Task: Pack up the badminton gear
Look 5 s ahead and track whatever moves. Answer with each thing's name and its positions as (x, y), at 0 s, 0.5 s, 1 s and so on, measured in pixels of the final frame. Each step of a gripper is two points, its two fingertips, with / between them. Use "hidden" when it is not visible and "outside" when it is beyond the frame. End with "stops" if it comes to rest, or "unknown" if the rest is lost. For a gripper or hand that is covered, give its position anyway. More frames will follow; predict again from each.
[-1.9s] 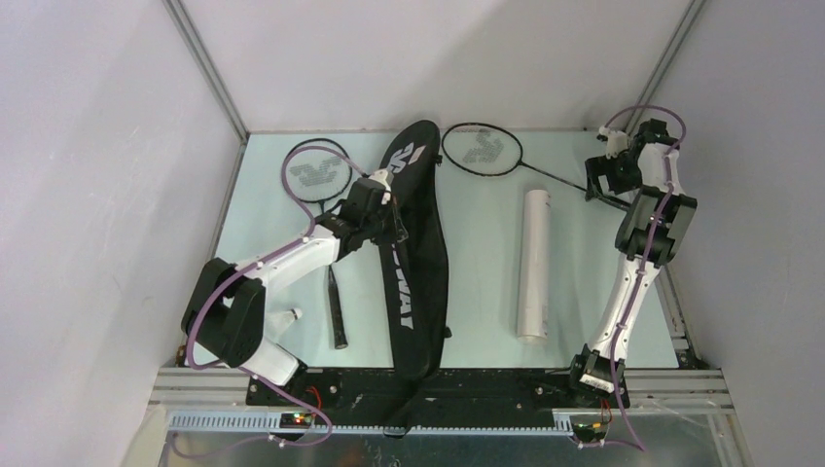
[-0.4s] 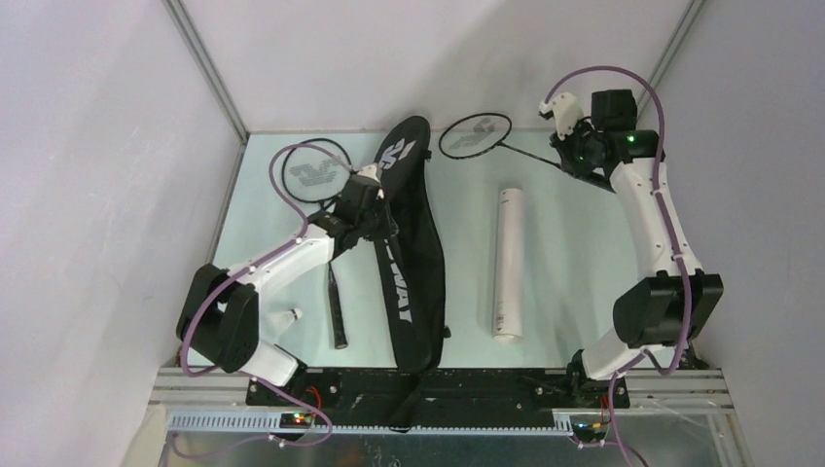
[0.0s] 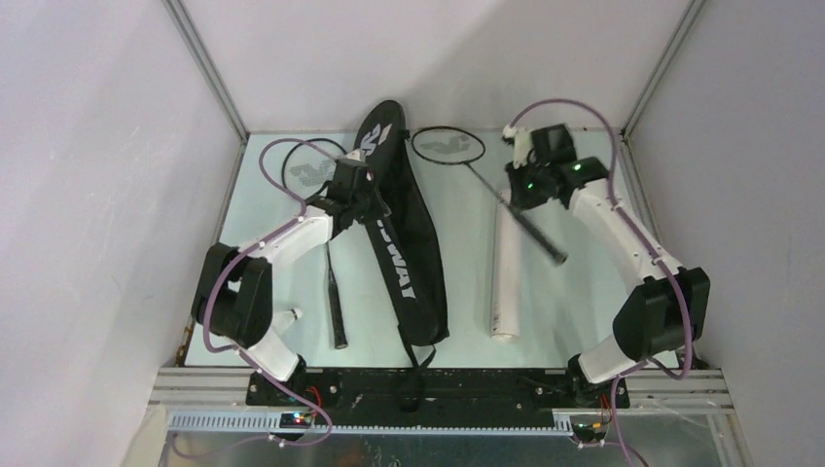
black racket bag: (401, 222) (391, 230) (383, 236) (383, 234) (383, 221) (383, 212) (384, 212) (400, 225) (413, 231) (416, 221) (425, 232)
black badminton racket: (478, 177) (441, 212) (441, 213) (444, 211) (465, 198) (454, 248) (450, 267) (433, 255) (424, 225) (422, 219) (429, 230)
robot's left gripper: (390, 211)/(390, 211) (389, 219)/(389, 219) (378, 226)/(378, 226) (375, 224)/(375, 224) (372, 207)/(372, 207) (375, 197)/(375, 197) (379, 194)/(379, 194) (403, 212)/(403, 212) (421, 225)/(421, 225) (423, 219)/(423, 219) (416, 220)/(416, 220)
robot's right gripper: (512, 204)/(515, 203) (484, 245)/(497, 243) (421, 198)/(446, 196) (442, 214)/(442, 214) (466, 205)/(466, 205) (458, 253)/(458, 253) (450, 268)/(450, 268) (423, 252)/(423, 252) (418, 207)/(418, 207) (415, 204)/(416, 204) (419, 208)/(442, 202)

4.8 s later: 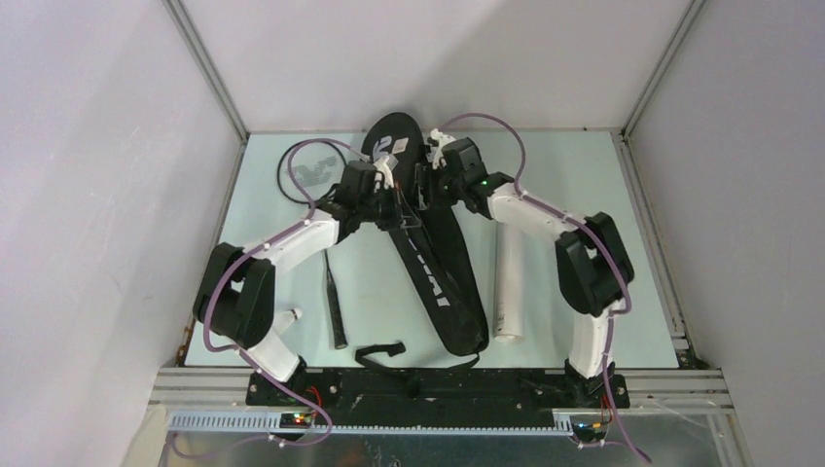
black racket bag: (425, 232) (424, 233) (420, 238) (423, 241) (440, 246) (458, 248) (459, 251) stops
black badminton racket: (429, 230) hidden hidden (428, 239) (442, 244) (466, 243) (471, 247) stops
black badminton racket: (325, 228) (325, 228) (325, 228) (325, 228) (325, 228) (325, 228) (325, 228) (329, 228) (360, 228) (365, 228) (368, 227)
robot's left gripper: (419, 222)/(419, 222) (418, 223)/(418, 223) (419, 229)/(419, 229) (401, 231)/(401, 231) (394, 244)/(399, 243) (347, 230)/(380, 223) (309, 262)/(338, 246) (323, 255)/(345, 245) (365, 259)/(383, 257) (358, 255)/(377, 250) (371, 245)/(371, 245)
robot's right gripper: (411, 202)/(427, 200) (442, 237)/(468, 231) (434, 249)/(450, 245) (445, 241)/(445, 241) (471, 240)/(471, 240) (480, 240)/(480, 240) (478, 243)/(478, 243) (478, 244)/(478, 244) (483, 245)/(483, 245) stops

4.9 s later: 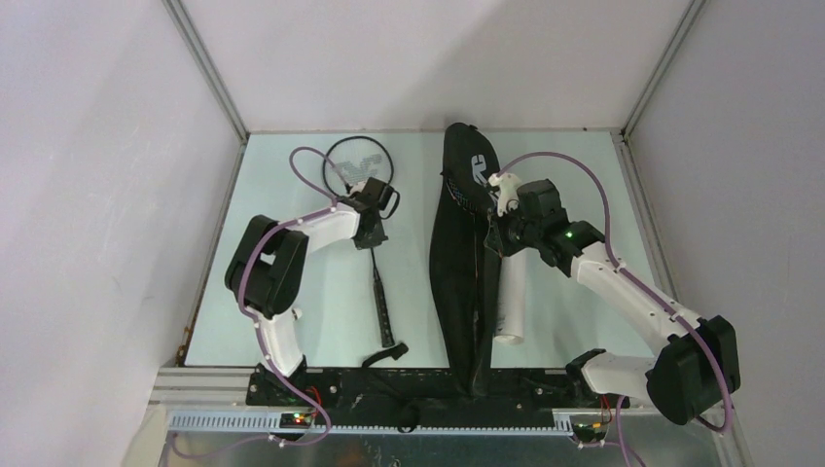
black racket bag: (464, 252) (464, 247) (459, 215) (453, 216) (443, 226) (432, 235) (429, 232) (435, 221) (434, 240) (430, 257) (427, 264)
black badminton racket: (476, 246) (476, 242) (465, 216) hidden hidden hidden hidden hidden hidden hidden hidden
black badminton racket: (369, 227) (359, 223) (374, 252) (384, 271) (393, 272) (403, 264) (413, 242) (422, 224) (425, 240) (424, 254) (421, 263)
robot's left gripper: (371, 245)/(371, 245) (357, 237)/(357, 237) (373, 269)/(373, 269) (389, 280)/(389, 280) (389, 285)/(389, 285) (409, 287)/(409, 287) (411, 256)/(411, 256) (413, 241)/(413, 241) (402, 233)/(432, 239) (350, 257)/(385, 254) (376, 233)/(406, 229)
robot's right gripper: (487, 241)/(487, 241) (485, 237)/(485, 237) (468, 202)/(468, 202) (455, 208)/(455, 208) (446, 212)/(446, 212) (436, 212)/(436, 212) (414, 241)/(414, 241) (416, 240)/(416, 240) (434, 238)/(434, 238) (435, 236)/(435, 236) (427, 245)/(427, 245)

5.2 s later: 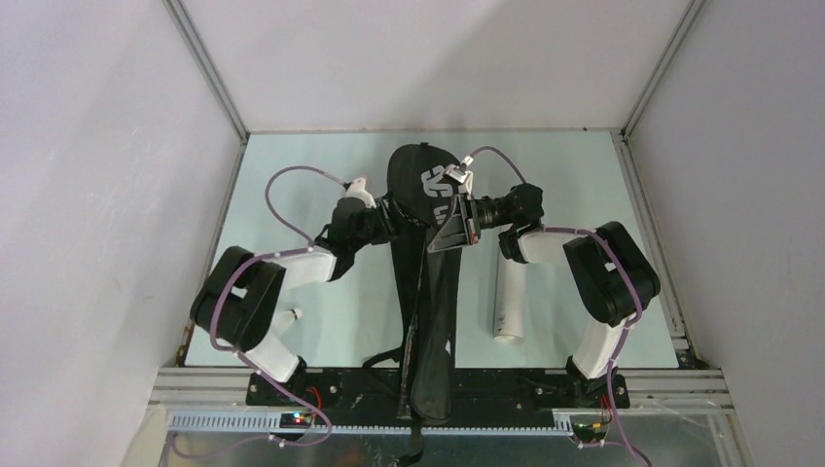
black racket bag: (425, 268) (416, 272) (415, 275) (414, 267) (422, 237) (440, 237) (452, 247) (456, 251) (457, 252) (452, 233) (409, 218)
black badminton racket: hidden (417, 272) (411, 274) (410, 266) (419, 236) (440, 231) (452, 243) (456, 243) (457, 243) (452, 225) hidden
black badminton racket: (419, 268) (414, 271) (409, 274) (409, 266) (419, 236) (440, 231) (452, 243) (456, 243) (457, 243) (452, 225) hidden
white shuttlecock tube: (512, 264) (515, 264) (522, 262) (531, 246) (550, 212) (574, 207) (581, 208) (581, 208) (581, 208) (580, 208) (574, 207)
robot's left gripper: (398, 224)/(404, 223) (361, 225)/(361, 225) (350, 245)/(350, 245) (341, 255)/(341, 255) (368, 262)/(368, 262) (391, 273)/(420, 278) (370, 259)/(395, 290) (358, 248)/(379, 280) (367, 260)/(376, 277) (375, 262)/(375, 262) (384, 278)/(384, 278)
robot's right gripper: (427, 247)/(427, 247) (426, 236)/(426, 236) (441, 235)/(458, 227) (439, 268)/(451, 246) (451, 209)/(451, 209) (477, 208)/(477, 208) (492, 220)/(492, 220) (499, 224)/(499, 224) (503, 231)/(503, 231) (499, 212)/(497, 206) (467, 198)/(488, 166)

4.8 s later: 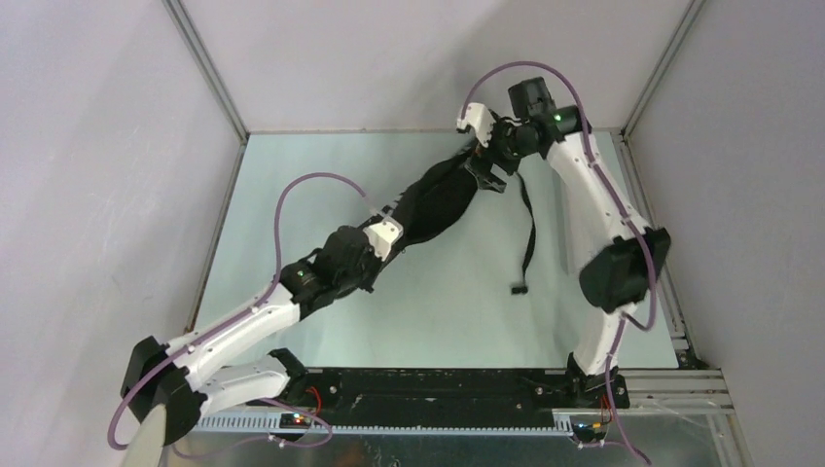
black racket bag: (412, 213) (402, 231) (405, 241) (405, 245) (405, 246) (406, 245) (402, 252) (402, 255) stops
white shuttlecock tube: (576, 208) (569, 206) (560, 208) stops
robot's left gripper: (381, 267)/(381, 267) (389, 293)/(389, 293) (393, 303)/(393, 303) (395, 307)/(395, 307) (394, 309)/(394, 309) (394, 304)/(394, 304) (382, 315)/(382, 315) (387, 318)/(387, 318) (389, 319)/(389, 319) (386, 316)/(386, 316) (378, 318)/(378, 318)
robot's right gripper: (479, 186)/(491, 153) (438, 267)/(455, 240) (422, 304)/(430, 273) (409, 297)/(415, 274) (414, 284)/(414, 283) (422, 273)/(422, 272) (470, 227)/(470, 227) (428, 274)/(435, 255) (410, 294)/(412, 281) (412, 287)/(412, 287) (448, 265)/(448, 265)

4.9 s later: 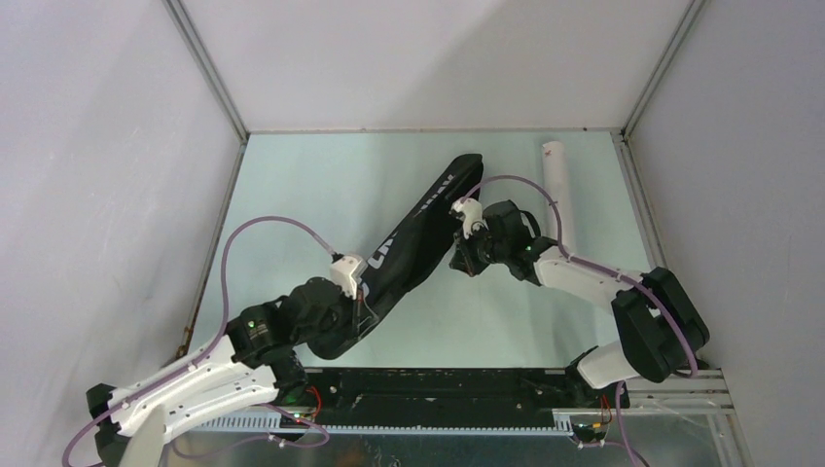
black racket bag: (397, 257) (397, 258) (397, 258) (397, 258) (397, 258) (400, 256) (401, 255) (400, 258) (401, 260) (417, 257) (426, 240)
robot's left gripper: (377, 317)/(377, 317) (380, 321)/(380, 321) (381, 321)/(381, 321) (381, 321)/(381, 321) (381, 322)/(381, 322) (382, 315)/(382, 315) (383, 318)/(383, 318) (381, 315)/(381, 315) (372, 322)/(372, 322) (364, 311)/(364, 311) (362, 285)/(362, 285)
robot's right gripper: (450, 265)/(450, 265) (419, 300)/(423, 279) (410, 306)/(408, 283) (405, 311)/(403, 294) (402, 300)/(402, 300) (408, 291)/(408, 291) (410, 298)/(410, 298) (425, 276)/(425, 276) (469, 236)/(469, 236) (533, 166)/(533, 166) (530, 161)/(544, 160)

